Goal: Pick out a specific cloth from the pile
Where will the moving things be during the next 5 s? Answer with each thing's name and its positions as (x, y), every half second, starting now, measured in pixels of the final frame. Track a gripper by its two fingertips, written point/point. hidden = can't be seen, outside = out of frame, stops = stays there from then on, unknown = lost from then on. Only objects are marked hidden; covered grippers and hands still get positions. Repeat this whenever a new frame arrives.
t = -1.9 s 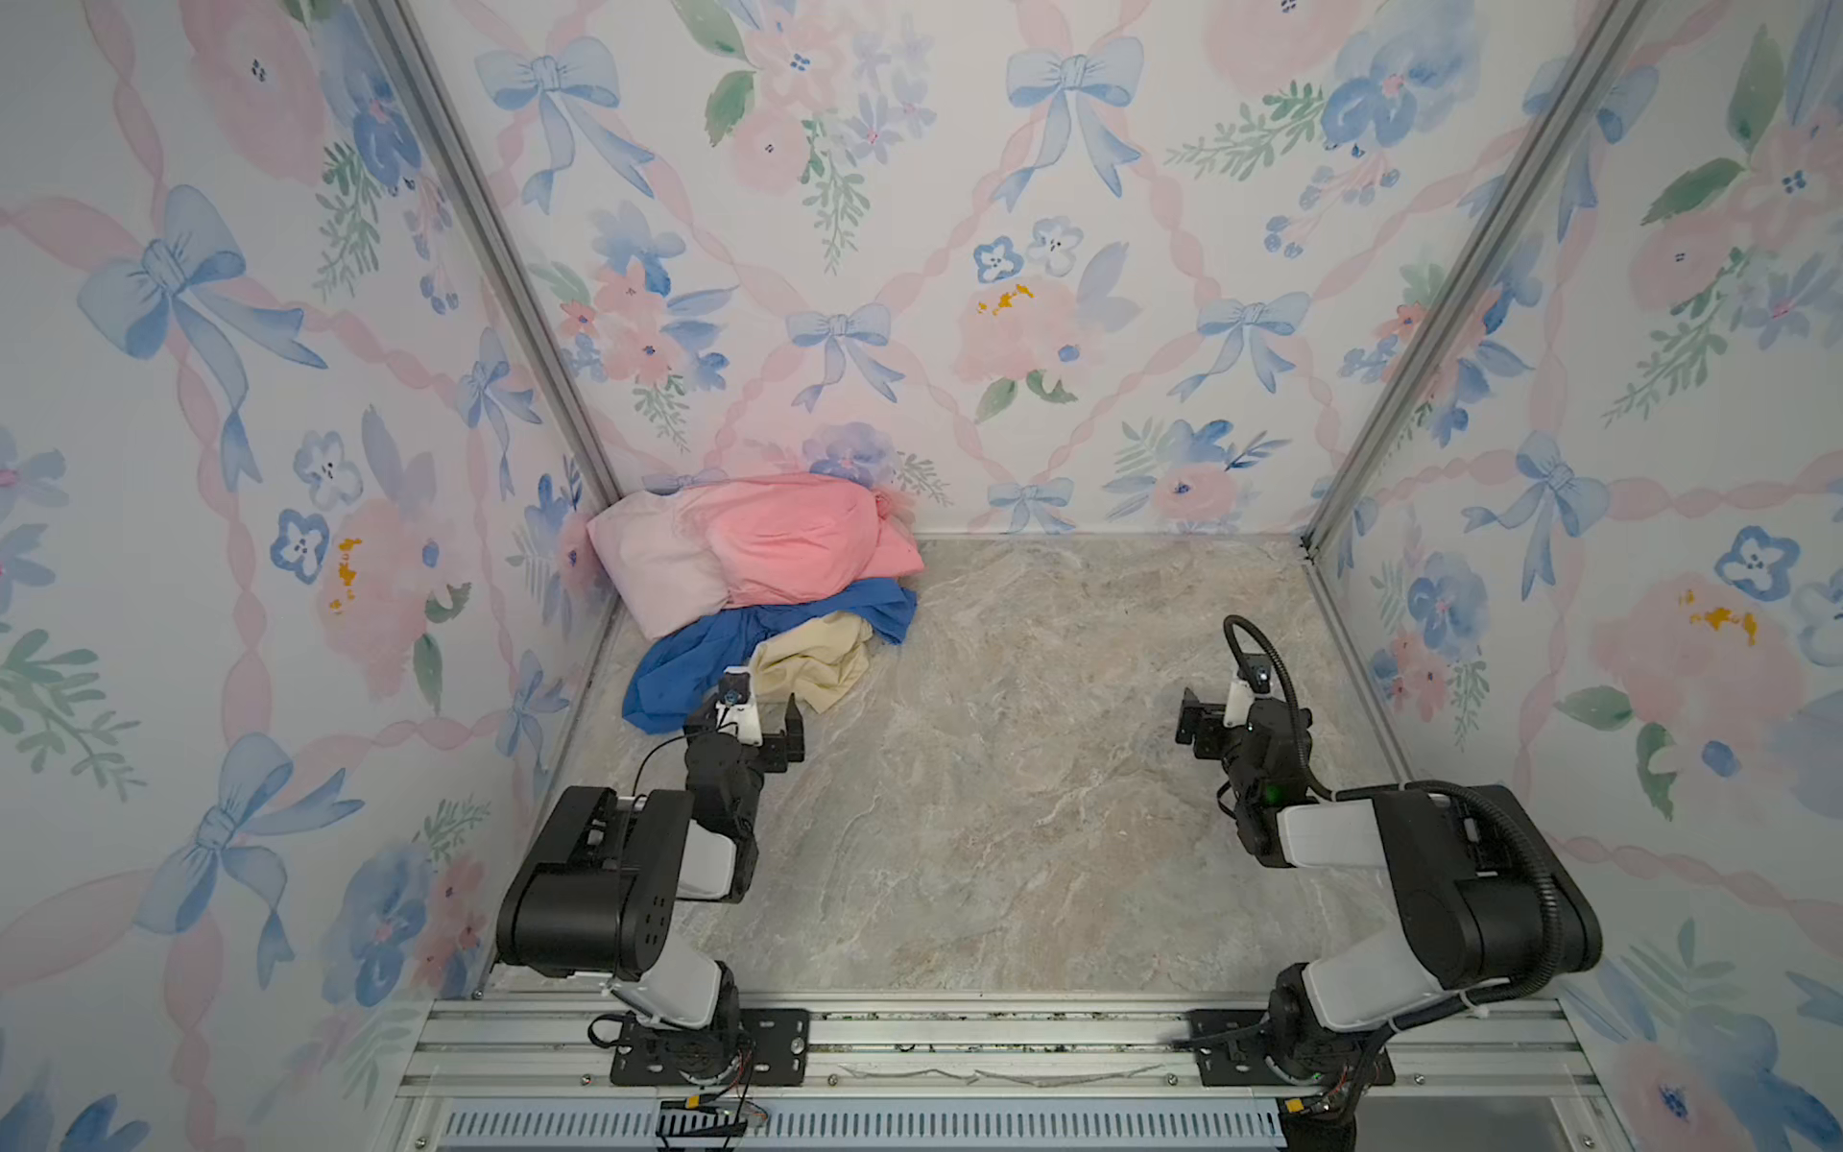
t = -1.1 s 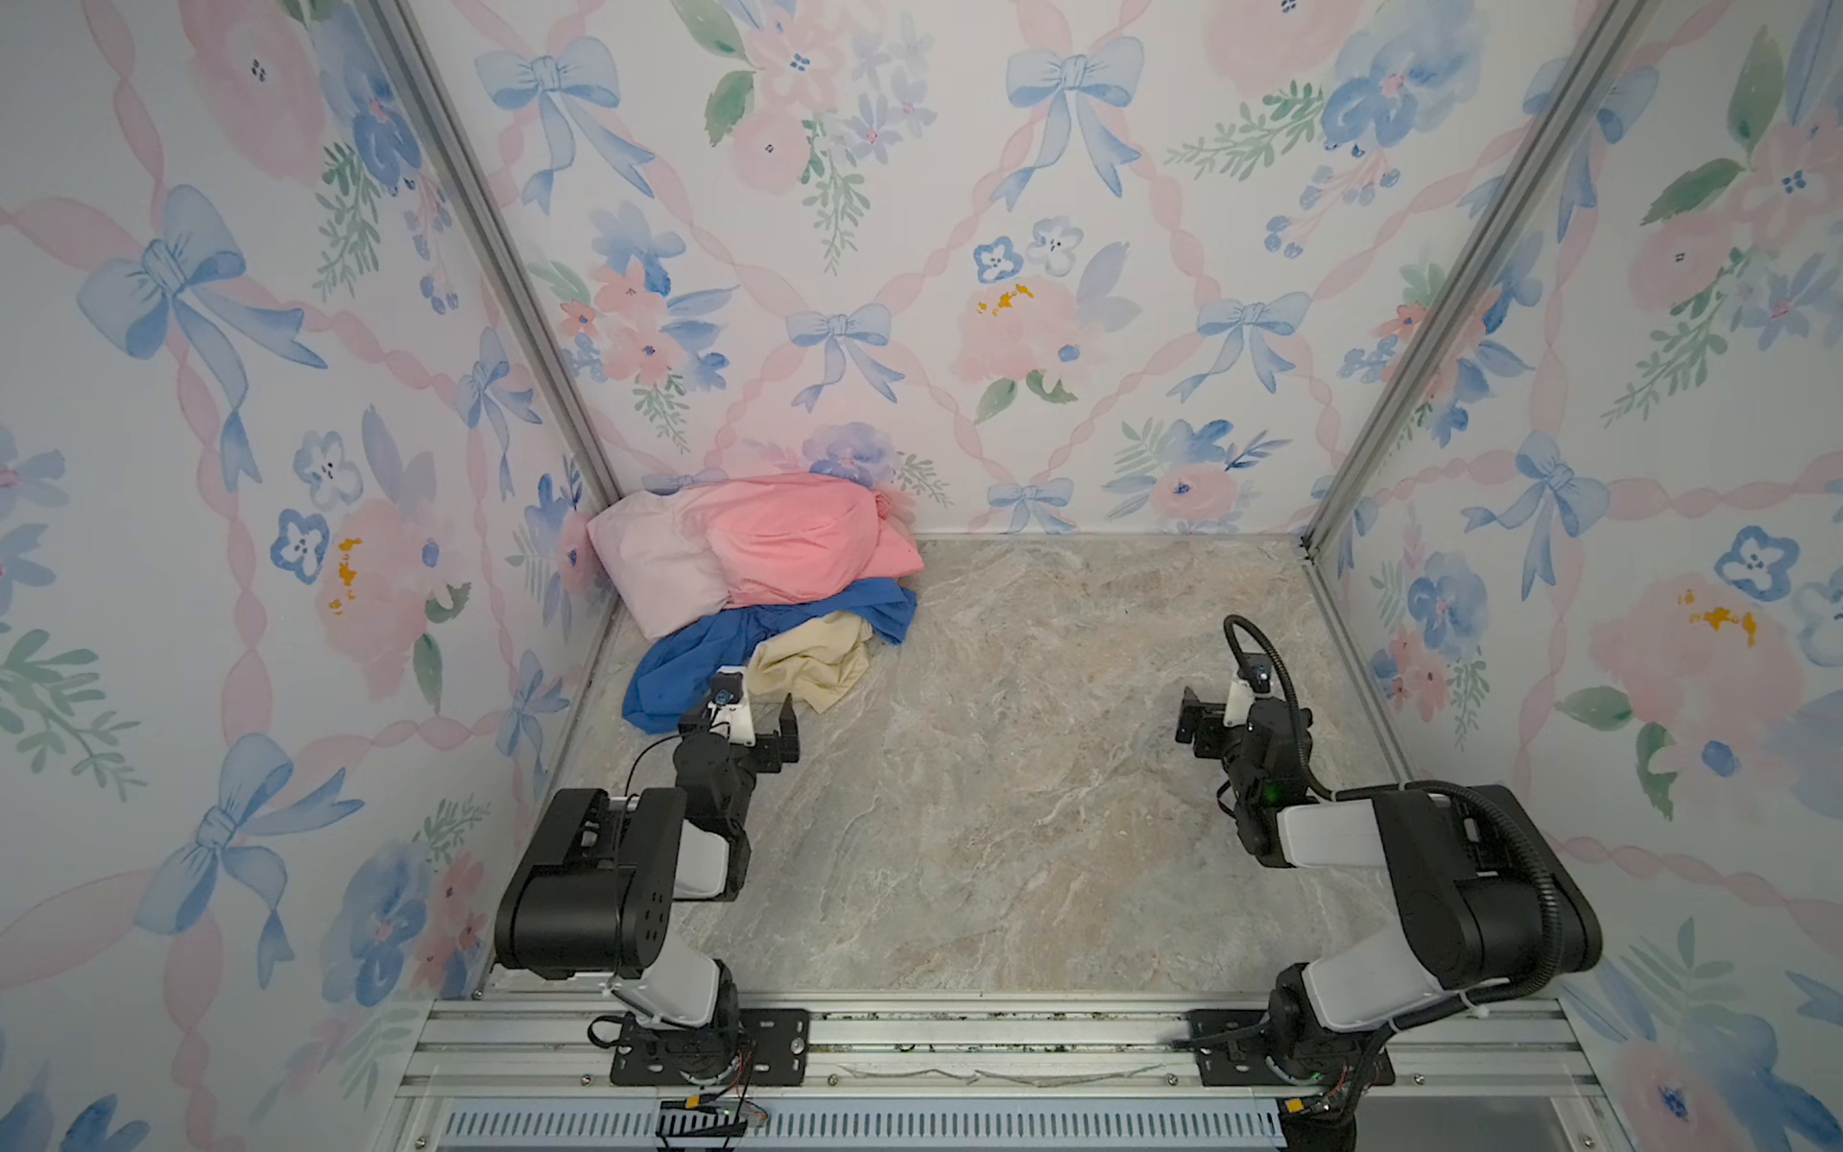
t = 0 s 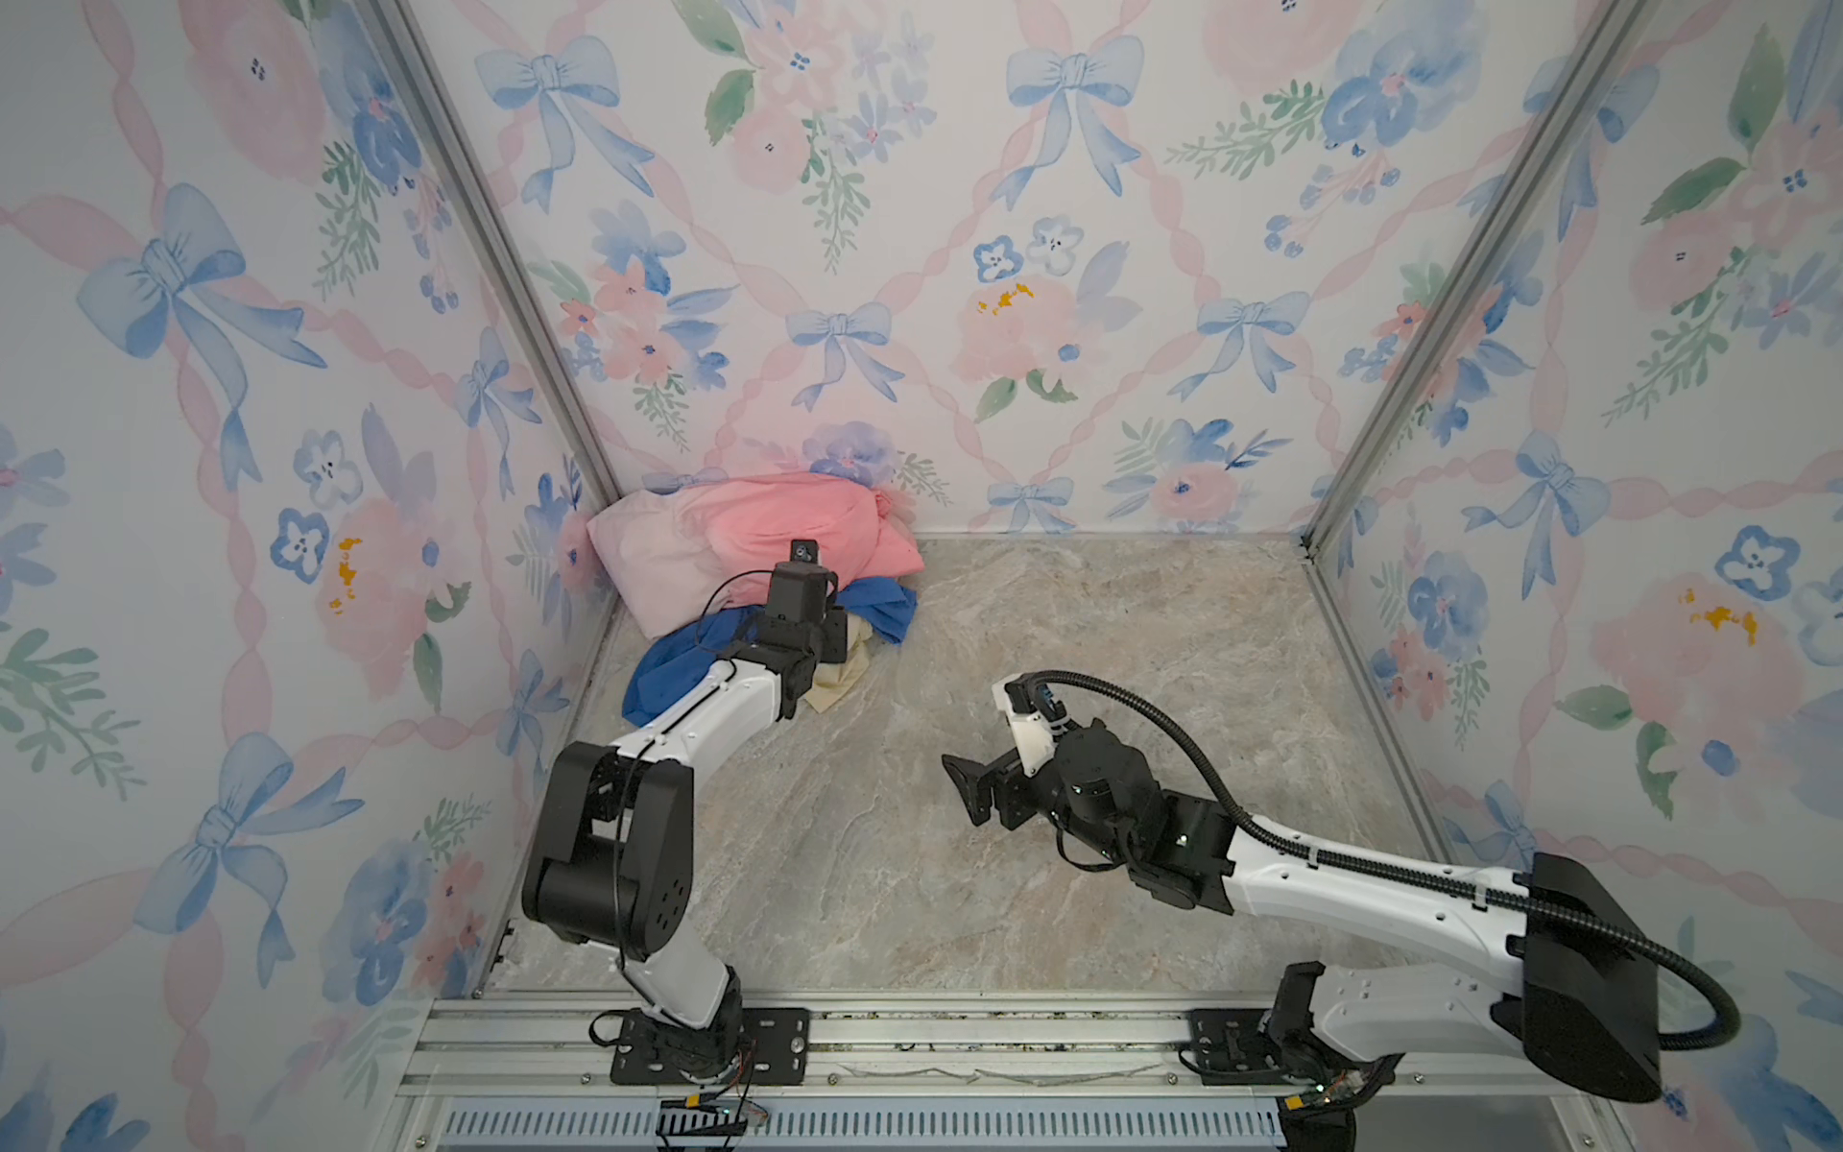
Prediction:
beige cloth: (812, 662) (812, 662) (812, 662) (836, 624) (902, 737) (950, 883) (953, 896) (955, 890) (1104, 697) (1242, 535) (1208, 620)
left gripper: (792, 616)/(847, 616) (815, 645)/(855, 651) (823, 645)/(844, 648) (856, 470)/(871, 477) (1003, 344)/(983, 422) (1101, 539)/(1050, 621) (990, 742)/(926, 811) (963, 761)/(898, 831) (960, 698)/(904, 769) (951, 651)/(901, 723) (953, 651)/(901, 725)
right gripper: (942, 757)/(976, 824) (939, 755)/(973, 821) (936, 752)/(968, 818) (980, 723)/(1006, 791) (1100, 688)/(1112, 761) (1155, 730)/(1173, 800) (1088, 816)/(1111, 867) (1075, 802)/(1088, 830) (1175, 600)/(1175, 628) (1278, 444)/(1268, 477) (1309, 514)/(1298, 544)

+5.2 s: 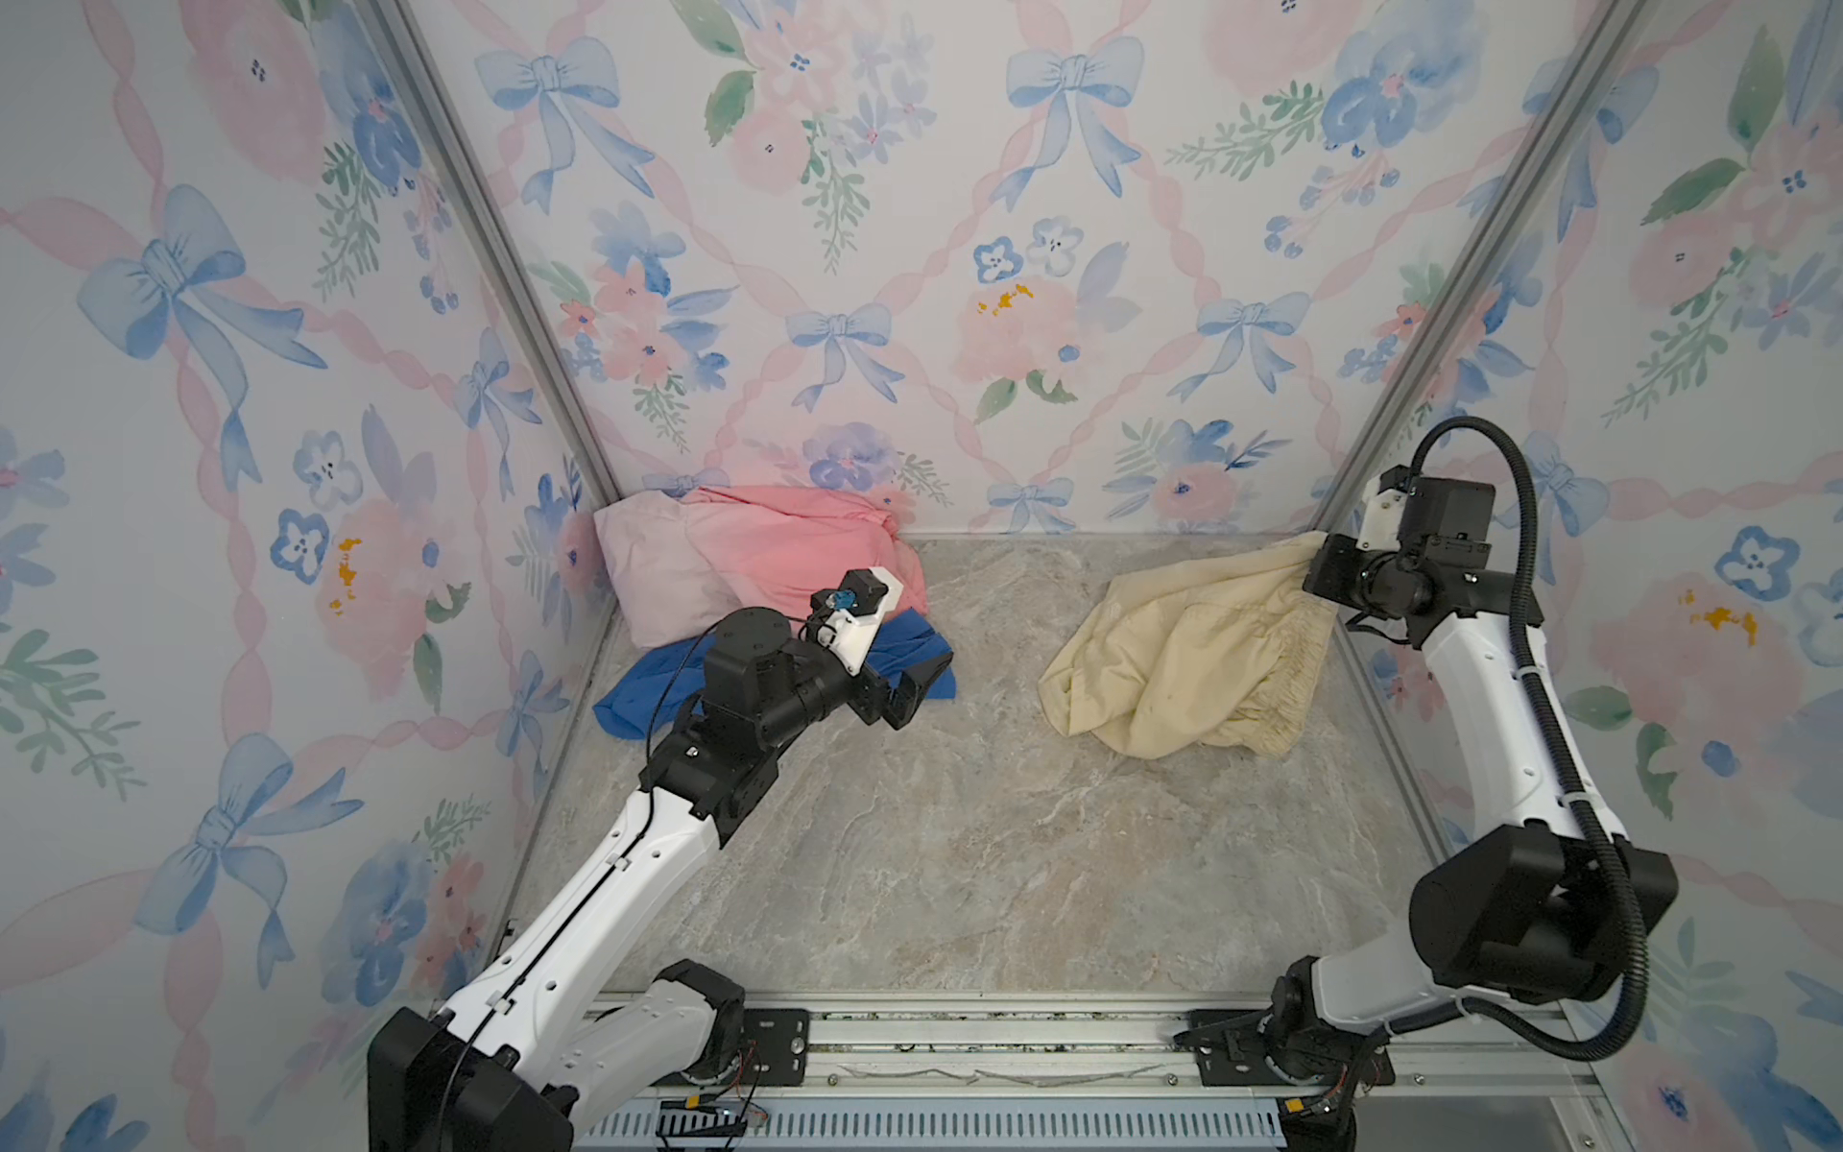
beige cloth: (1195, 654) (1186, 671) (1175, 677) (1175, 675) (1173, 670) (1166, 667) (1167, 656) (1177, 644) (1156, 629) (1135, 625) (1138, 630)
right gripper: (1322, 541)/(1310, 570) (1212, 575)/(1204, 609) (1136, 602)/(1129, 635) (1188, 609)/(1172, 643) (1277, 621)/(1251, 662) (1239, 653)/(1211, 685) (1227, 647)/(1209, 678) (1210, 621)/(1215, 647) (1129, 617)/(1152, 630) (1093, 626)/(1120, 638) (1093, 611)/(1119, 635)

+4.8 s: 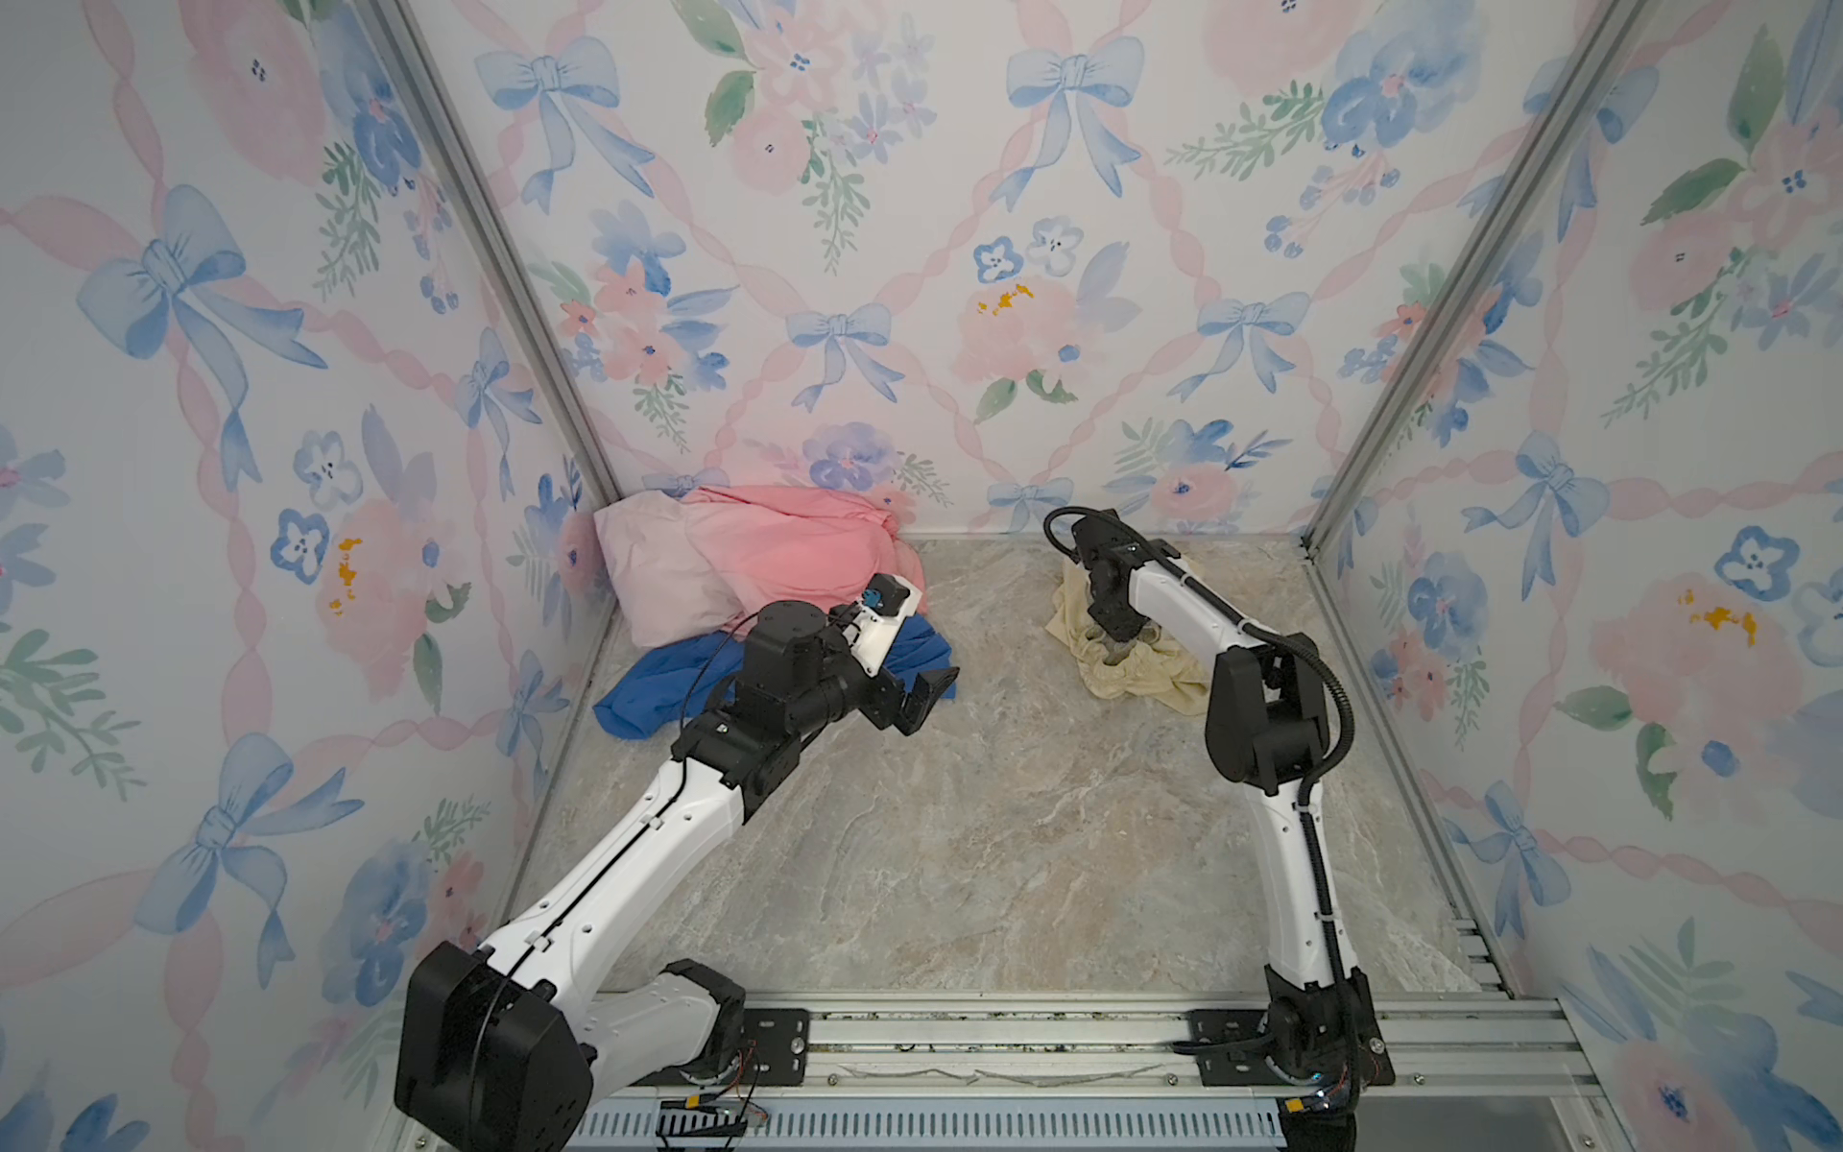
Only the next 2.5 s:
left gripper: (959, 668)/(910, 734) (962, 668)/(910, 734) (927, 669)/(899, 726) (749, 709)/(838, 709) (710, 711)/(799, 711) (701, 706)/(788, 706)
right gripper: (1097, 631)/(1126, 642) (1086, 582)/(1110, 623) (1171, 623)/(1175, 672) (1199, 736)/(1196, 791) (1187, 727)/(1184, 781) (1189, 714)/(1184, 766)

